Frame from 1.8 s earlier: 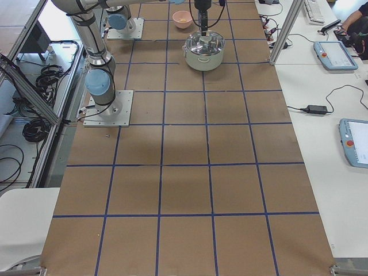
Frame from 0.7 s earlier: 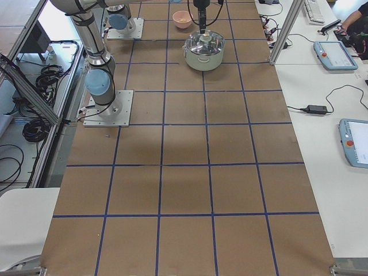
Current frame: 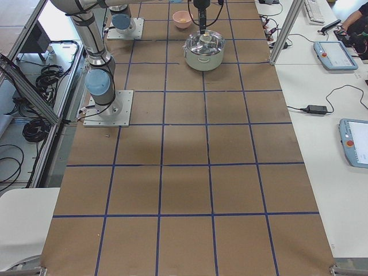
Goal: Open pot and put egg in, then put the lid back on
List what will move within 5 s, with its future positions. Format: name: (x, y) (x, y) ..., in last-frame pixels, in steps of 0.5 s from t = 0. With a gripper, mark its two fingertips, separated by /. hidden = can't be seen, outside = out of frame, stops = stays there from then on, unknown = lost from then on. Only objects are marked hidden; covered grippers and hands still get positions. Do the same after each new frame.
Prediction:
robot's left gripper: outside/(188, 3) (187, 0)/(189, 7) (183, 8)/(185, 15) (179, 13)/(182, 20) (178, 14)/(182, 21) (178, 15)/(182, 21) stops
robot's right gripper: (202, 21)/(203, 34) (202, 21)/(203, 34) (201, 23)/(202, 35) (202, 26)/(203, 38) (223, 29)/(225, 40) (217, 28)/(219, 37) (208, 32)/(209, 41) stops

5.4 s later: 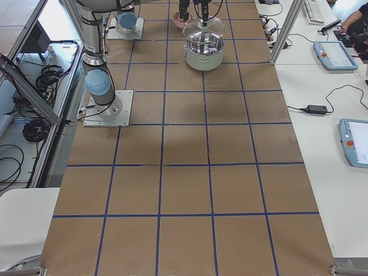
glass pot lid: (204, 30) (199, 34) (195, 37) (195, 38) (195, 39) (194, 40) (194, 40) stops
brown egg: (182, 21) (182, 21) (182, 21) (182, 20) (183, 20) (189, 18) (196, 20) (203, 24) (210, 28) (207, 34) (205, 40)
robot's left gripper: (180, 18)/(183, 23) (179, 19)/(182, 24) (179, 20)/(181, 24) (179, 21)/(181, 24) (180, 20)/(182, 23) (186, 13)/(188, 16) (195, 6)/(197, 10) (202, 17)/(203, 20) (206, 30)/(206, 33) (202, 35)/(203, 39) (202, 35)/(202, 39)
robot's right gripper: (205, 22)/(205, 27) (198, 19)/(197, 24) (197, 27)/(198, 32) (196, 28)/(198, 34) (196, 29)/(197, 34) (196, 29)/(197, 34) (194, 29)/(195, 34) stops

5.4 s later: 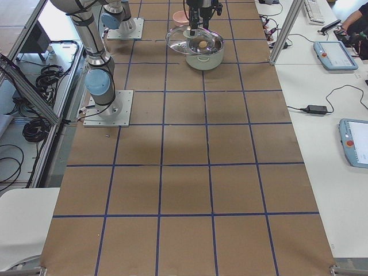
robot's left gripper: (204, 31)/(205, 37) (206, 17)/(206, 24) outside/(197, 3) outside stops

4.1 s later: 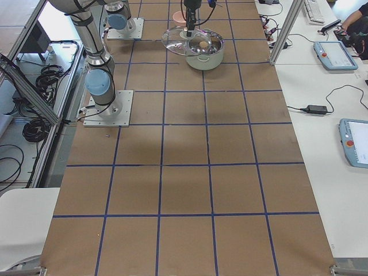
glass pot lid: (186, 41) (186, 41) (186, 41) (186, 40) (187, 40) (191, 40) (197, 40) (203, 41) stops
robot's right gripper: (188, 30)/(189, 36) (187, 31)/(188, 36) (187, 31)/(188, 36) (187, 31)/(188, 36) (188, 30)/(189, 36) (194, 28)/(195, 33) (205, 25)/(206, 31) (205, 31)/(206, 36) (205, 32)/(205, 37) (204, 34)/(204, 39) (203, 35)/(203, 40)

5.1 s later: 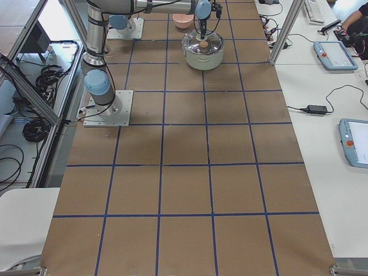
robot's right gripper: (203, 35)/(203, 40) (206, 33)/(206, 38) (206, 33)/(206, 38) (206, 33)/(207, 38) (209, 26)/(210, 36) (205, 18)/(204, 29) (197, 20)/(196, 31) stops

